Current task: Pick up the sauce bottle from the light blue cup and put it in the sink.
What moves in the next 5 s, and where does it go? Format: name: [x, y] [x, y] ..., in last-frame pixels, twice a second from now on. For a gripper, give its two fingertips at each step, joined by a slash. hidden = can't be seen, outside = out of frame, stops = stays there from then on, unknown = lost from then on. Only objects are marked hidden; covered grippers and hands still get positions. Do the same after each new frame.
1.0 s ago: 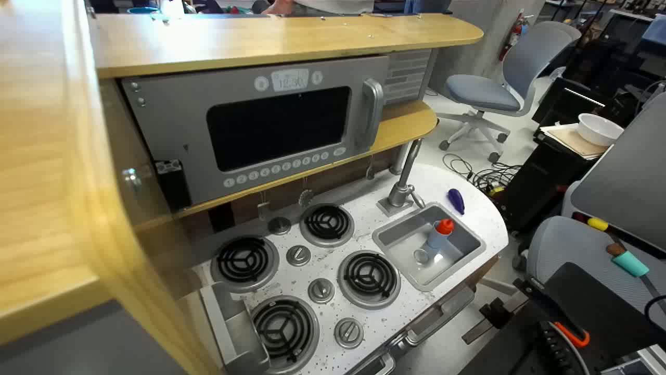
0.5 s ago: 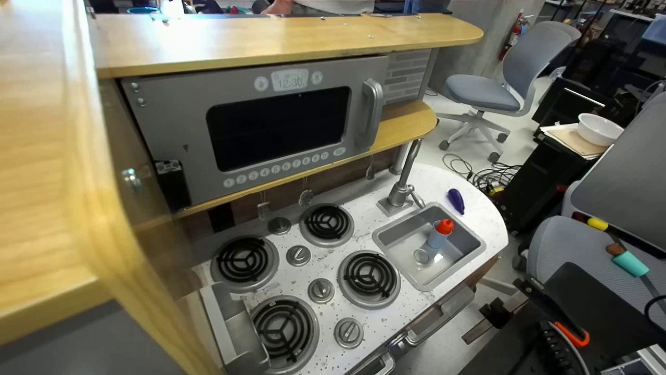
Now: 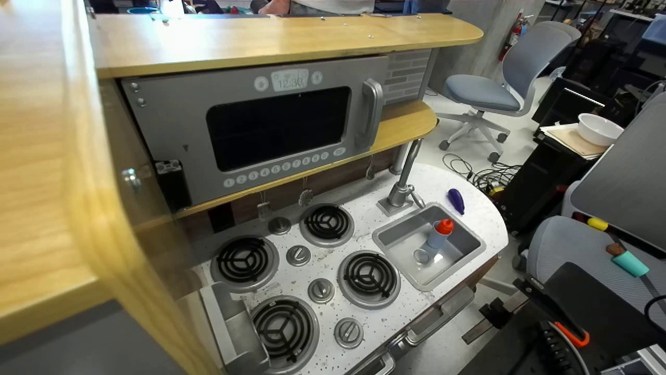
gripper: outside outside outside/[658, 80] [591, 114]/[544, 128] [529, 163]/[494, 178] [500, 188]/[469, 201] [485, 200]/[456, 214] [477, 210]/[450, 223] [469, 217]/[443, 231] [460, 222]/[440, 233] [454, 225]/[444, 231]

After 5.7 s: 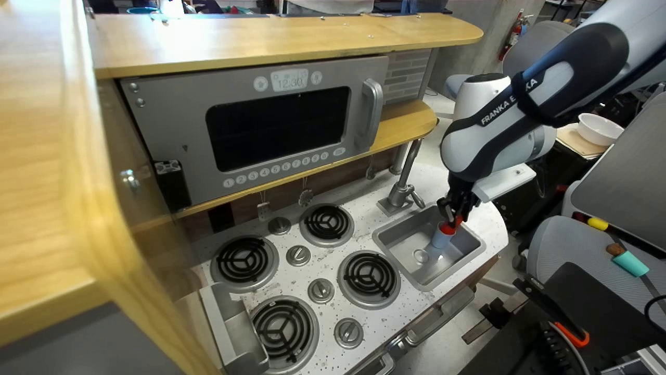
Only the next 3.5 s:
red sauce bottle: [446, 229] [444, 231] [443, 232] [425, 250] [416, 261] stops
gripper: [464, 219]/[454, 225] [478, 206]/[467, 212] [462, 219]/[452, 226] [441, 238]/[431, 246] [428, 252]/[419, 261] [425, 250]/[415, 258] [431, 243]/[413, 259] [455, 243]/[430, 262]

